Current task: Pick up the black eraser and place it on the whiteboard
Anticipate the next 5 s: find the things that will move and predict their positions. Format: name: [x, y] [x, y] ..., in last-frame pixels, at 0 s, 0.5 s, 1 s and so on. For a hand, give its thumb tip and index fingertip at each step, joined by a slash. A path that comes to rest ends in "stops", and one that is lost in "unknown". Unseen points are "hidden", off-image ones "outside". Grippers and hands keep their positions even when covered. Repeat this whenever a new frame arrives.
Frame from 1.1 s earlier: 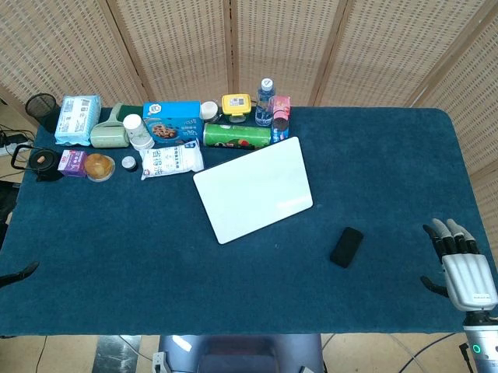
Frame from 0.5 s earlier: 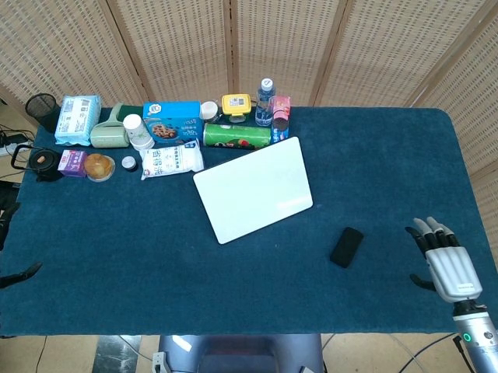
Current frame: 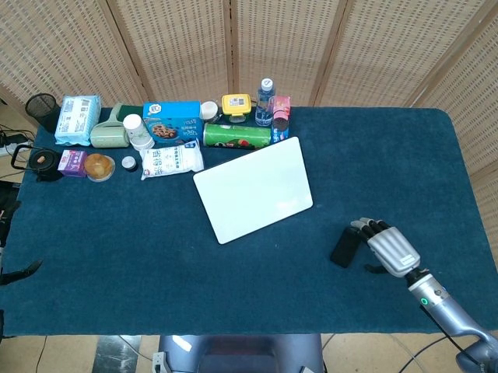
black eraser: [346, 247] [345, 247] [344, 246] [337, 229] [311, 207] [292, 191] [288, 185] [283, 185] [279, 187] stops
right robot hand: [365, 267]/[356, 230] [339, 257]/[327, 236] [335, 256]/[327, 238] [329, 243]/[324, 218] [299, 221]/[298, 196] [276, 202]/[278, 178] [271, 195]/[275, 170] [266, 194]/[270, 169] [263, 198]/[266, 172] [265, 200]/[266, 156] [272, 200]/[276, 154]

